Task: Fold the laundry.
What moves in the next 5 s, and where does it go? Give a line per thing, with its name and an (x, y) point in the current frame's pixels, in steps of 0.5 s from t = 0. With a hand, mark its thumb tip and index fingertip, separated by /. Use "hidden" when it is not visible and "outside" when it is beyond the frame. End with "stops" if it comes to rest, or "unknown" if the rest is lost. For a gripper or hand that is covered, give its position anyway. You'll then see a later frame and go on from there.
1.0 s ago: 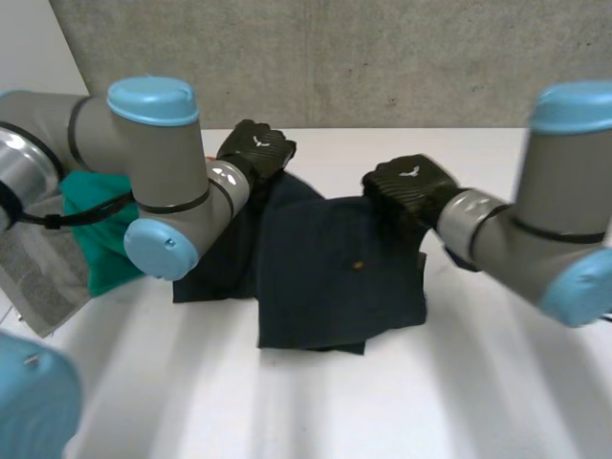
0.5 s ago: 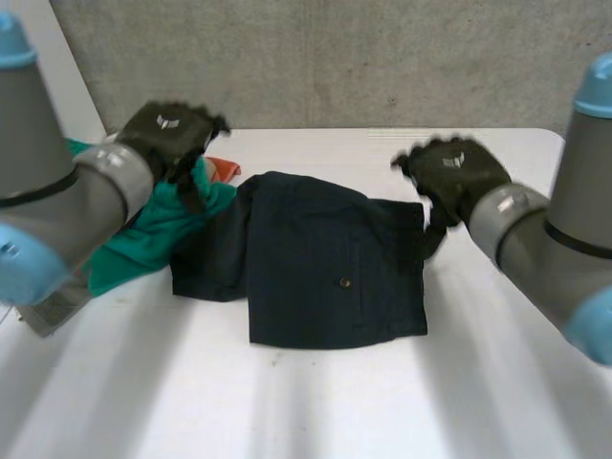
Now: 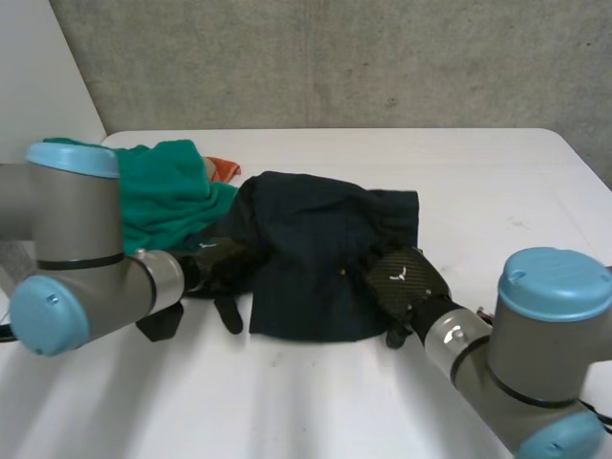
dark navy shorts: (304, 256) (327, 251) (355, 249) (359, 232) (345, 206) (344, 218) (344, 223) (341, 212) (339, 204) (344, 154) (344, 74)
left hand: (235, 329)/(268, 255) (295, 299)/(313, 241) (321, 251)/(338, 213) (272, 152)/(289, 134) (268, 97)/(283, 74) (224, 107)/(241, 26) (236, 293)/(263, 225) (243, 290)/(268, 245) (245, 225)/(260, 203) outside outside
right hand: (393, 344)/(360, 268) (405, 282)/(383, 243) (427, 229)/(412, 199) (452, 174)/(435, 151) (442, 125)/(429, 102) (442, 184)/(425, 117) (448, 295)/(422, 243) (436, 286)/(414, 240) (452, 235)/(439, 208) outside outside

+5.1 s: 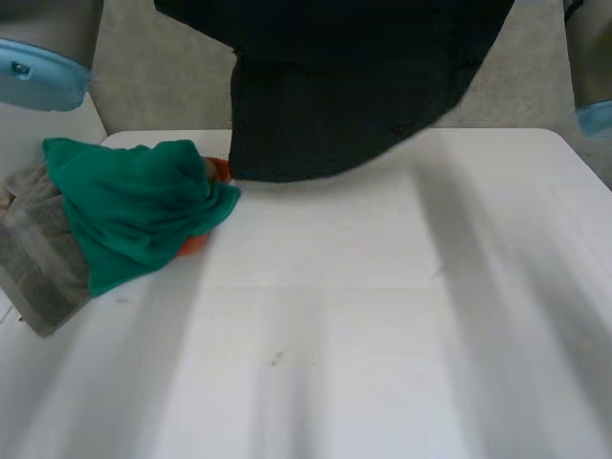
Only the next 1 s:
dark navy shorts: (339, 43) (333, 220) (349, 317)
left hand: outside (228, 243)/(242, 217) (225, 402)/(251, 368)
right hand: outside (451, 251)/(437, 222) (490, 374)/(468, 343)

